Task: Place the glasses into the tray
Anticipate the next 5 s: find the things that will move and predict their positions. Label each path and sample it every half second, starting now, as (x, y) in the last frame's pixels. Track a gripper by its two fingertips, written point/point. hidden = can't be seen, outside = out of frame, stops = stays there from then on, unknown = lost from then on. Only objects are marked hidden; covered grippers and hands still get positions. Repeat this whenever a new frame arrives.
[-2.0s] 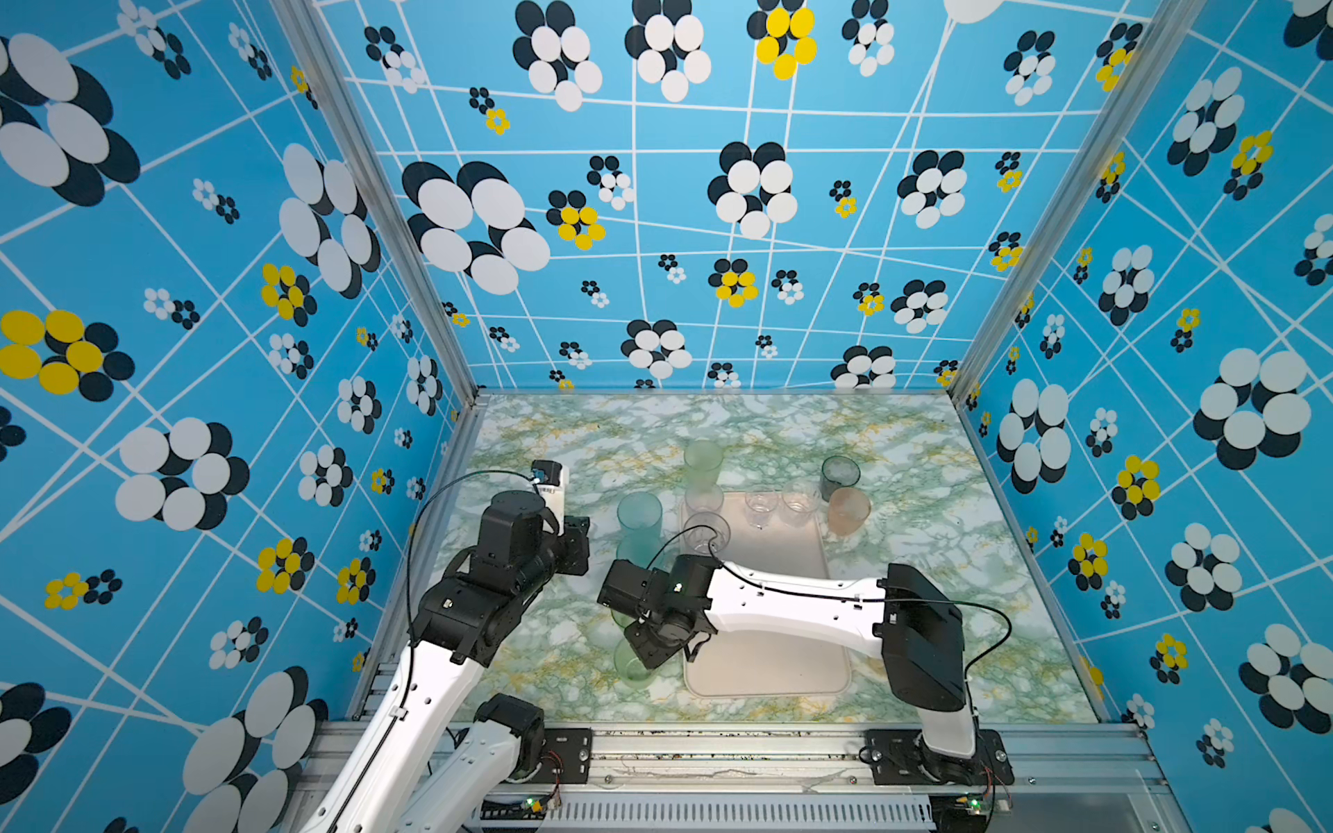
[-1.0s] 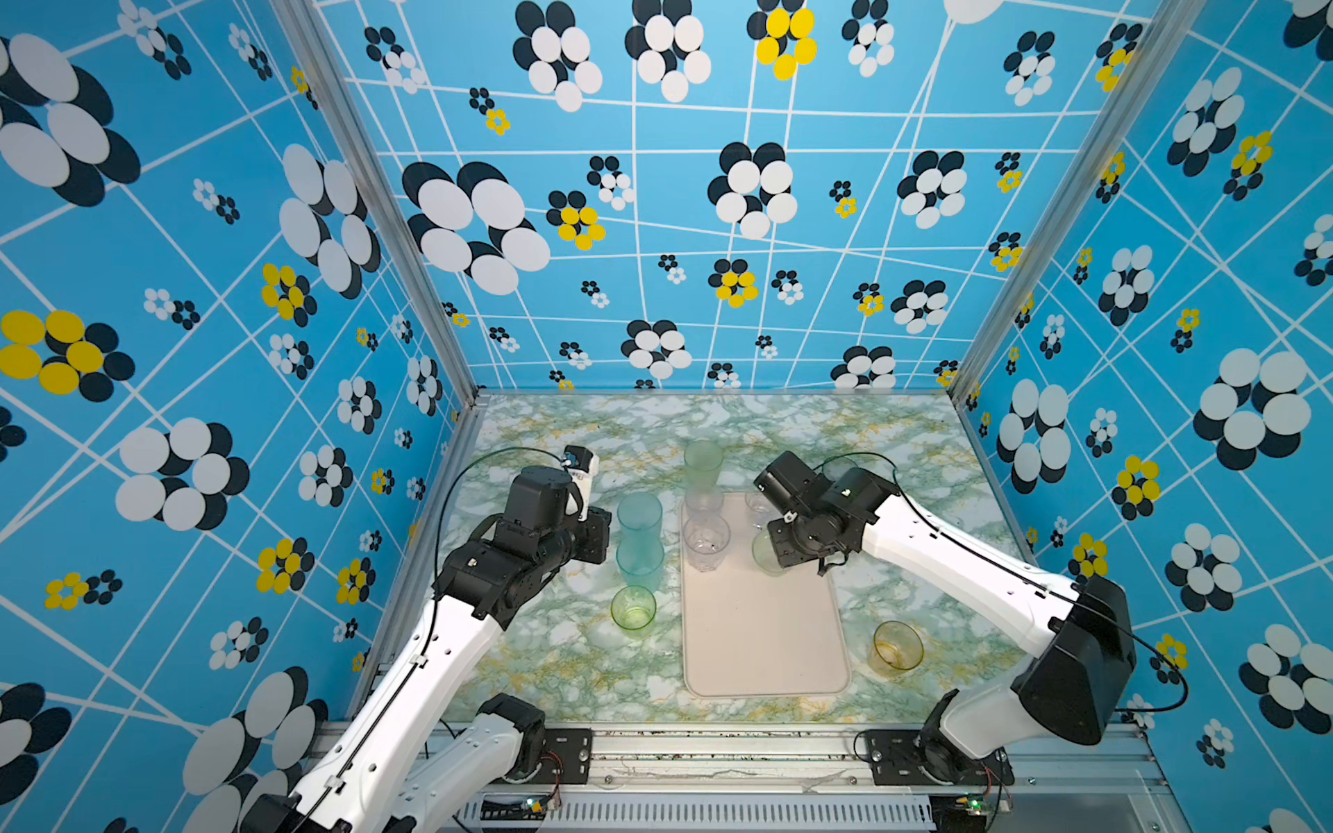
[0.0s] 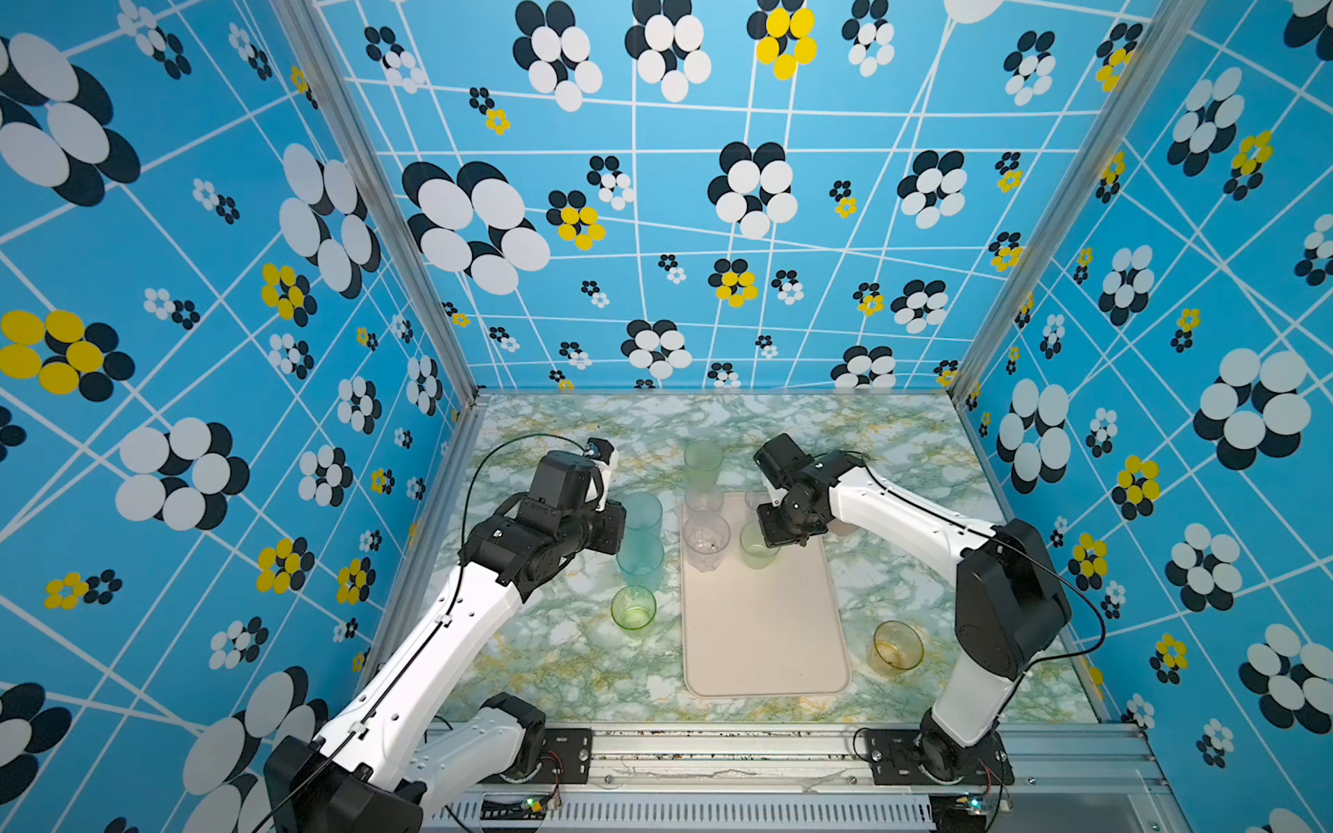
tall pale green frosted glass: (702, 466) (702, 466) (702, 466) (702, 466) (702, 466) (702, 466) (702, 466) (703, 466) (715, 466) (786, 471) (818, 547)
robot's left gripper: (611, 512)/(626, 515) (612, 512)/(627, 516) (604, 510)/(618, 514) (611, 506)/(624, 508) (618, 499)/(631, 501) (618, 495)/(631, 498) (614, 494)/(627, 496) (613, 493)/(626, 495) (612, 497)/(625, 499) (609, 511)/(623, 515) (593, 539)/(609, 542)
robot's right gripper: (776, 536)/(778, 536) (771, 536)/(780, 534) (763, 483)/(780, 481) (725, 455)/(738, 453) (720, 451)/(732, 450) (717, 450)/(728, 449) (718, 453)/(726, 453) (719, 456)/(721, 456) (732, 453)/(733, 453) (812, 464)/(813, 464) (842, 541)/(844, 541)

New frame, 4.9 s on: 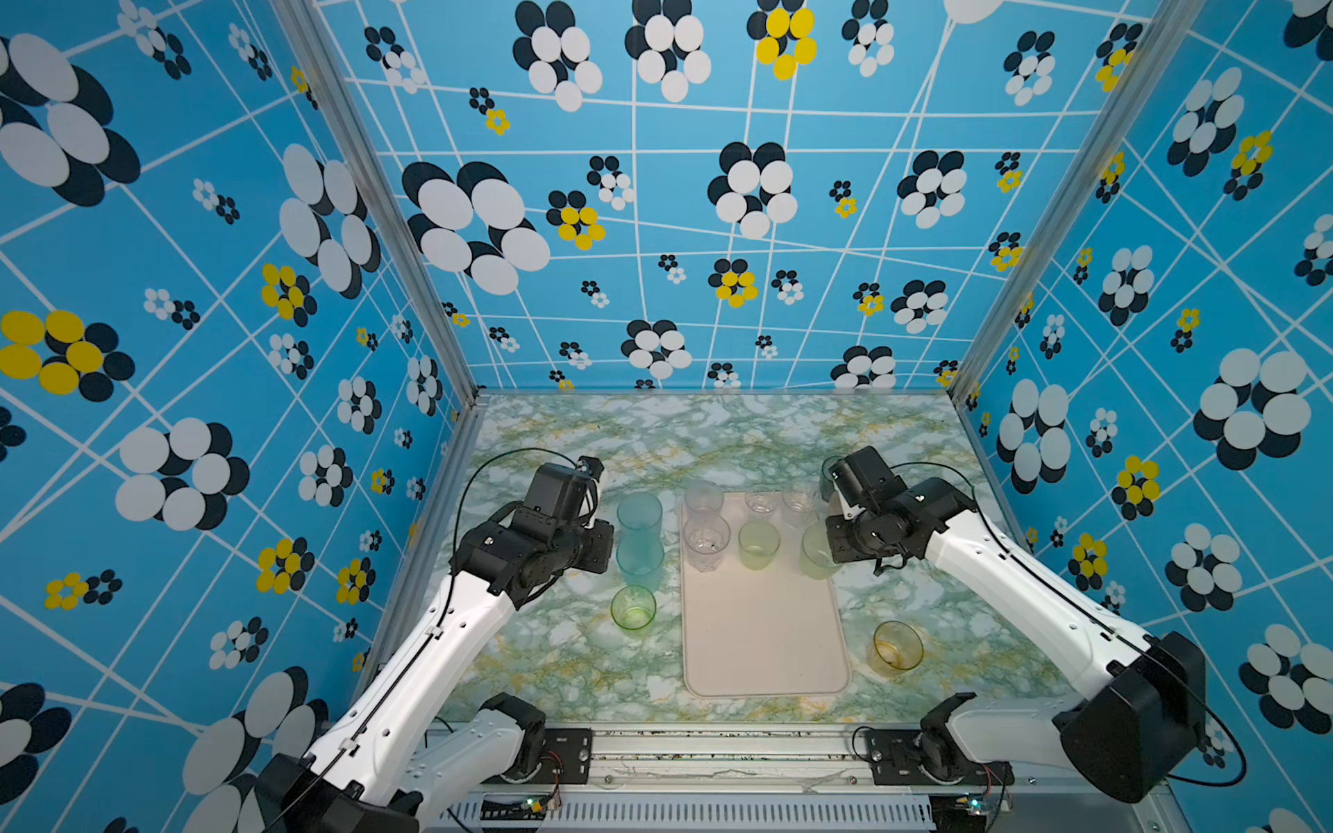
bright green clear glass: (633, 610) (633, 610) (633, 610) (633, 610) (633, 610) (633, 610) (647, 610) (670, 609) (702, 596) stops
robot's left gripper: (594, 535)/(610, 538) (590, 550)/(608, 553) (590, 560)/(609, 562) (593, 572)/(610, 574) (605, 594)/(620, 596) (609, 604)/(621, 605) (616, 609)/(620, 610) (630, 625)/(632, 626) (682, 585)/(684, 586) (692, 577)/(693, 579) (689, 577)/(697, 583)
robot's right gripper: (845, 542)/(846, 542) (834, 532)/(836, 532) (826, 533)/(828, 533) (818, 532)/(836, 531) (829, 511)/(852, 511) stops

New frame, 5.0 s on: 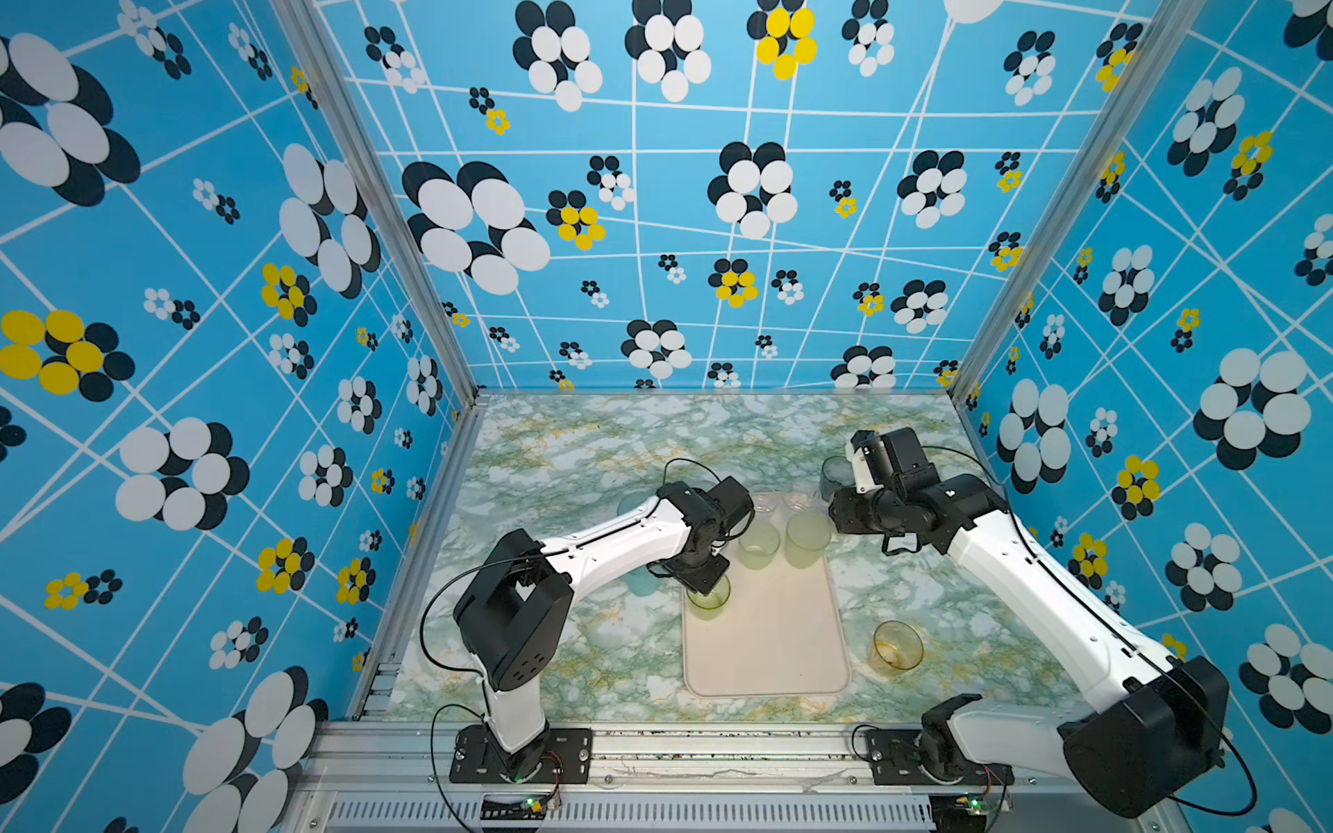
amber yellow glass: (896, 648) (896, 648) (896, 648) (895, 648) (894, 648) (894, 648) (894, 648) (893, 648) (888, 645) (841, 597) (772, 590)
robot's left gripper: (689, 577)/(698, 583) (695, 545)/(705, 552) (838, 582)/(846, 591) (872, 612)/(882, 624) (885, 623)/(896, 635) (892, 624)/(902, 638) (879, 618)/(889, 632) (878, 620)/(887, 633) (880, 627)/(881, 628) (851, 590)/(852, 592) (758, 570)/(759, 572)
robot's right gripper: (830, 511)/(853, 511) (848, 503)/(872, 505) (907, 510)/(930, 520) (909, 514)/(932, 525) (908, 515)/(931, 525) (905, 516)/(927, 526) (903, 517)/(925, 527) stops

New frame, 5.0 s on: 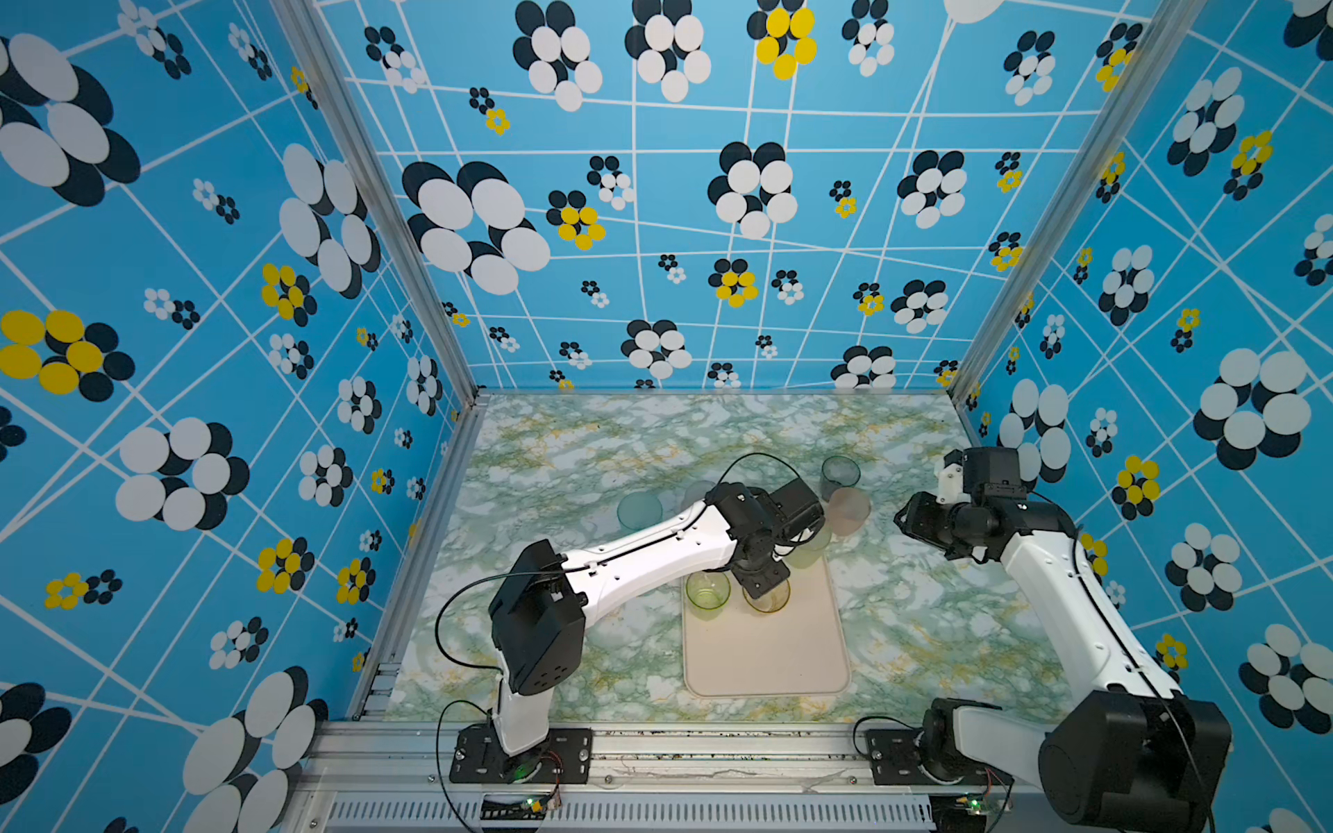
pink frosted glass: (846, 512) (846, 512) (846, 512) (846, 512) (846, 512) (846, 512) (846, 512) (844, 509) (858, 502) (854, 535) (827, 606)
robot's left gripper: (755, 571)/(756, 573) (754, 574)/(755, 576) (751, 575)/(752, 577) (748, 572)/(754, 580) (746, 561)/(754, 572) (698, 491)/(709, 497) (676, 490)/(687, 494) stops
robot's right gripper: (896, 518)/(917, 527) (895, 522)/(916, 531) (894, 523)/(915, 532) (893, 523)/(914, 532) (889, 521)/(909, 529) (875, 511)/(889, 517) (864, 503)/(875, 507) (862, 508)/(865, 509) (881, 504)/(882, 504) (879, 533)/(880, 533) (850, 602)/(851, 602)

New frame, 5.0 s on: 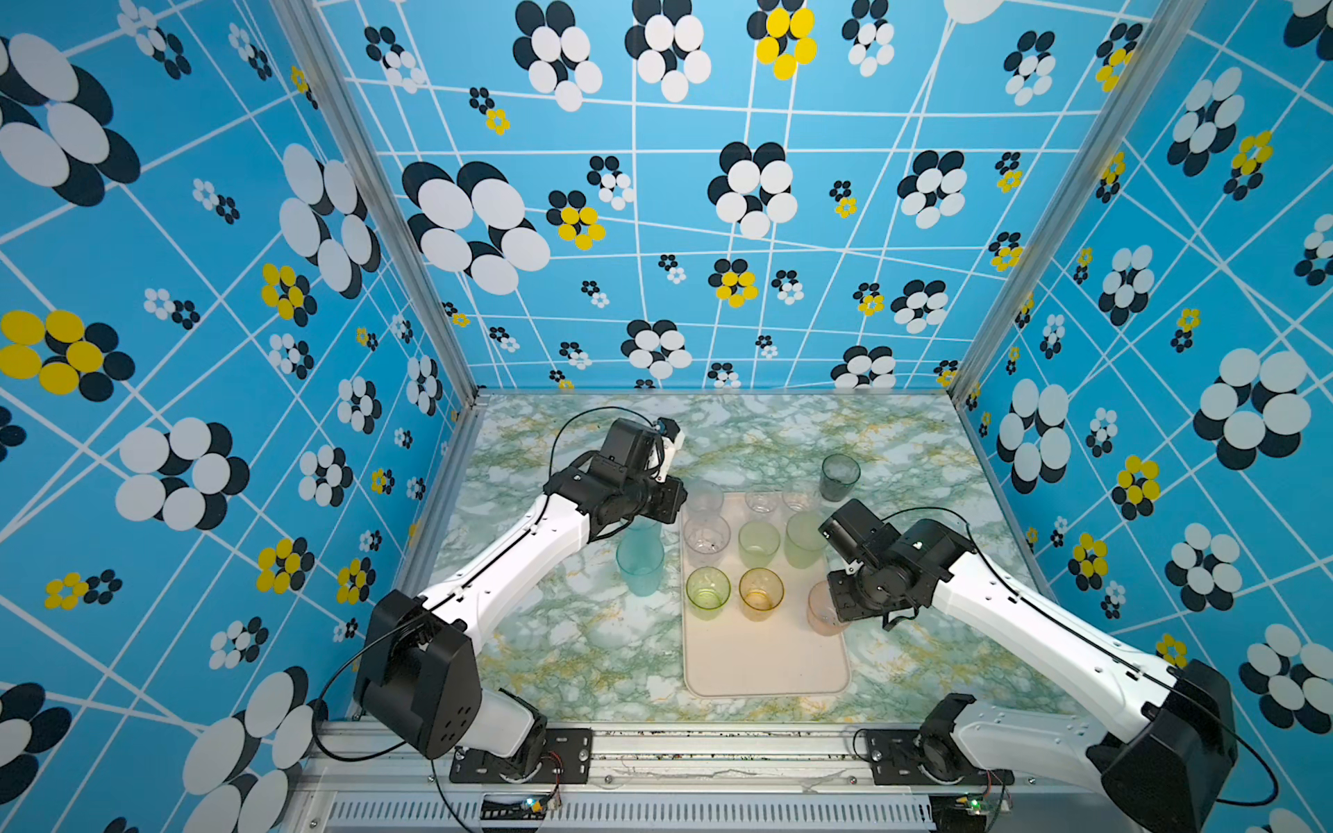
dark grey glass: (837, 477) (837, 477) (837, 477) (837, 477) (837, 477) (837, 477) (837, 477) (837, 477) (837, 477) (841, 477) (849, 512)
robot's left gripper: (675, 493)/(686, 497) (671, 491)/(683, 494) (668, 488)/(680, 491) (668, 491)/(679, 494) (666, 491)/(677, 494) (657, 481)/(668, 484) (643, 477)/(655, 479) stops
robot's right gripper: (850, 602)/(851, 602) (835, 592)/(836, 591) (832, 587)/(836, 587) (828, 588)/(841, 587) (834, 578)/(850, 578) (875, 514)/(894, 517) (870, 472)/(885, 476) (856, 459)/(869, 463) (854, 468)/(865, 471) (859, 475)/(860, 476) (868, 479)/(869, 480)

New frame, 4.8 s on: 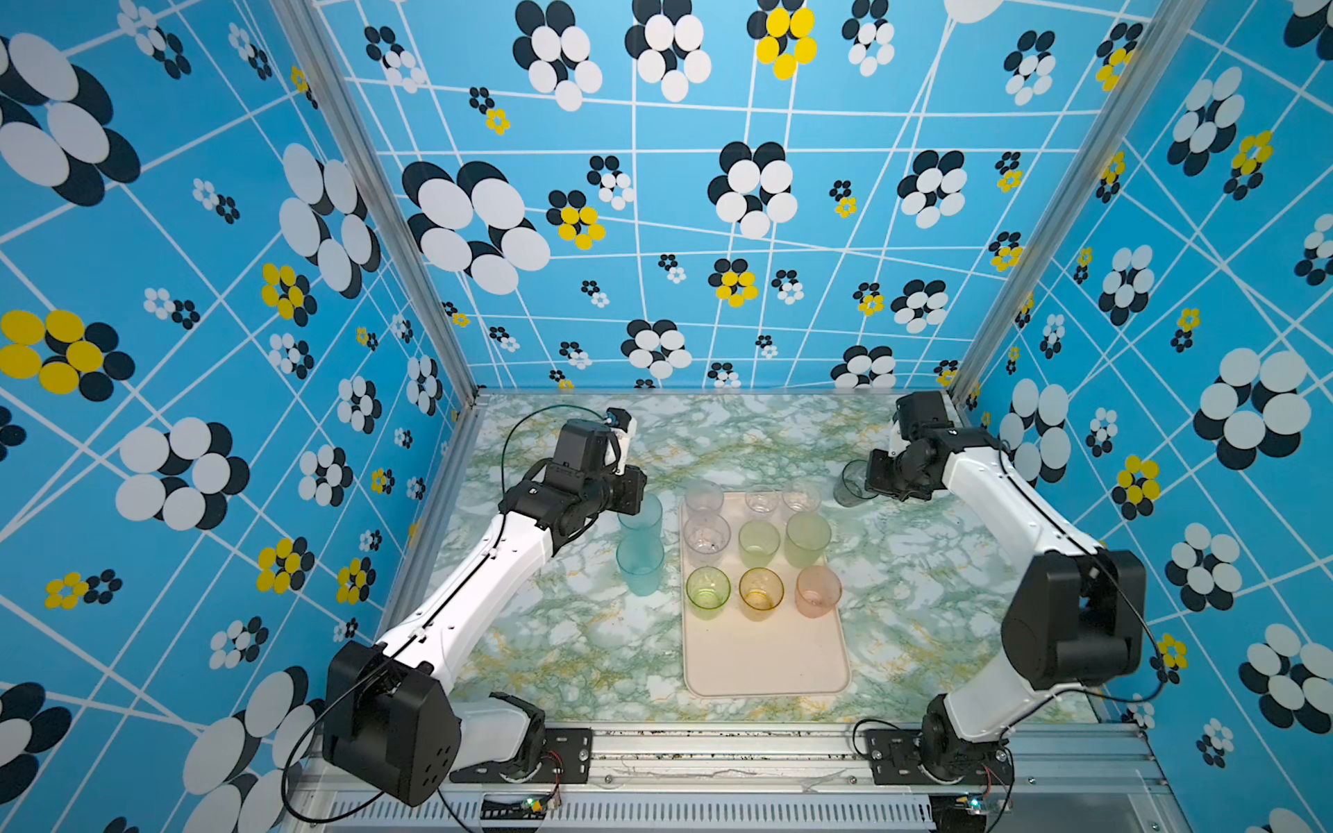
dark grey glass: (854, 483) (842, 555) (836, 599) (830, 641) (829, 652) stops
teal frosted glass: (639, 519) (639, 519) (639, 519) (639, 519) (639, 519) (639, 519) (639, 519) (637, 512) (649, 503) (683, 570) (709, 647)
robot's left gripper: (634, 478)/(646, 480) (633, 480)/(645, 482) (623, 484)/(636, 486) (620, 488)/(634, 490) (614, 499)/(628, 501) (606, 510)/(621, 512) (612, 508)/(623, 509) (620, 502)/(622, 502) (609, 465)/(611, 465) (671, 565)/(672, 567) (693, 626)/(695, 628)
robot's right gripper: (875, 485)/(876, 485) (858, 545)/(859, 544) (863, 645)/(864, 645) (848, 648)/(849, 648) (842, 651)/(857, 649) (838, 595)/(864, 592) (847, 587)/(873, 584) (852, 588)/(879, 586) (855, 585)/(881, 582) (841, 535)/(866, 535) (836, 532)/(861, 531)

